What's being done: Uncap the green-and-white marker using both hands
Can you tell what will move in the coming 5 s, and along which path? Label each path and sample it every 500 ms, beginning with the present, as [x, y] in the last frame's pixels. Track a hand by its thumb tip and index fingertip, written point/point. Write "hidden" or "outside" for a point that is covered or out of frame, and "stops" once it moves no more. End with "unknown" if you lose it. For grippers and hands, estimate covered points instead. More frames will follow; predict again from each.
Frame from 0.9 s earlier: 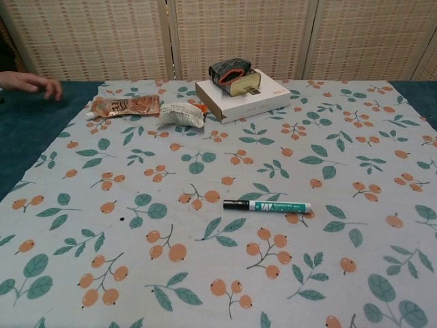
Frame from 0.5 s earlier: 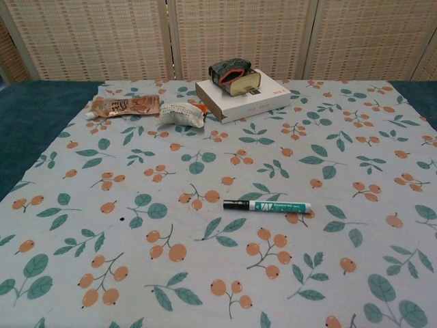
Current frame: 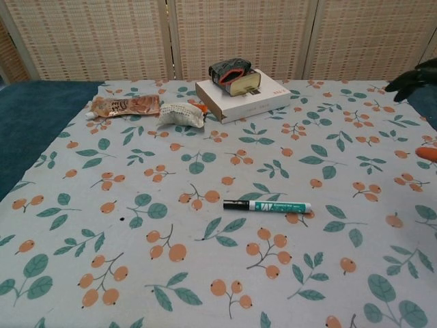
green-and-white marker: [273, 206] [273, 206] [274, 207] [275, 210] [278, 212] [269, 187] [243, 175] [222, 171] [213, 172] [209, 173] [209, 174]
black marker cap: [236, 205] [236, 205] [237, 205] [239, 207] [241, 211] [231, 185] [205, 169] [183, 164] [175, 166] [171, 169] [170, 169]
left robot hand: outside outside outside outside outside outside outside [146, 172]/[161, 148] [163, 179]/[175, 157] [169, 177]/[178, 163] [171, 173]/[177, 163]
right robot hand: [417, 152]/[395, 100] [291, 183]/[271, 151] [282, 214]/[268, 192] [283, 218]/[276, 202] [284, 220]/[280, 206] [276, 195]/[272, 181] [251, 185]/[248, 170] [229, 181]/[228, 167] [220, 182]/[220, 168] [217, 183]/[216, 169] [216, 183]/[215, 169]

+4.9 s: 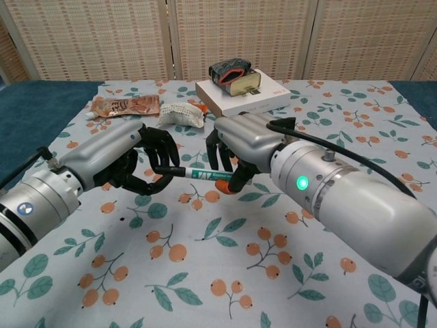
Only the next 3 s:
green-and-white marker: [209, 174] [208, 172] [206, 167] [214, 172] [241, 189] [251, 187] [252, 186]
black marker cap: [170, 171] [169, 163] [169, 154] [167, 163] [154, 216] [152, 227] [152, 227]
left robot hand: [171, 175]/[178, 165] [169, 166]/[174, 157] [169, 156]/[171, 148] [163, 143]/[173, 148] [138, 143]/[146, 157] [112, 164]/[128, 126] outside
right robot hand: [216, 183]/[215, 169] [214, 181]/[213, 167] [212, 178]/[212, 163] [219, 182]/[219, 167] [247, 198]/[244, 184] [267, 210]/[240, 167] outside

